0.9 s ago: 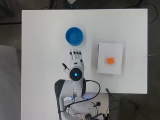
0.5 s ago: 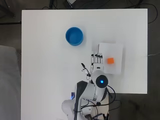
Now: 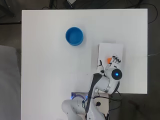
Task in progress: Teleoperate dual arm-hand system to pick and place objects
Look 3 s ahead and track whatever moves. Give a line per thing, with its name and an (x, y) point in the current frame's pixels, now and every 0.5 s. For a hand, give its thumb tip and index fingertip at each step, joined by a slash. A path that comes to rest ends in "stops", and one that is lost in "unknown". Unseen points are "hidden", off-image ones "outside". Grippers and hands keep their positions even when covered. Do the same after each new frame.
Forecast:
orange cube: (110, 61) (110, 61) (103, 56) (96, 51) (88, 46) (81, 41) (74, 36)
white five-fingered robot hand: (100, 60)/(114, 54) (102, 57)/(116, 53) (97, 54)/(106, 50) (92, 52)/(97, 47) (85, 47)/(90, 42) (78, 41)/(82, 37) (70, 36)/(75, 31)

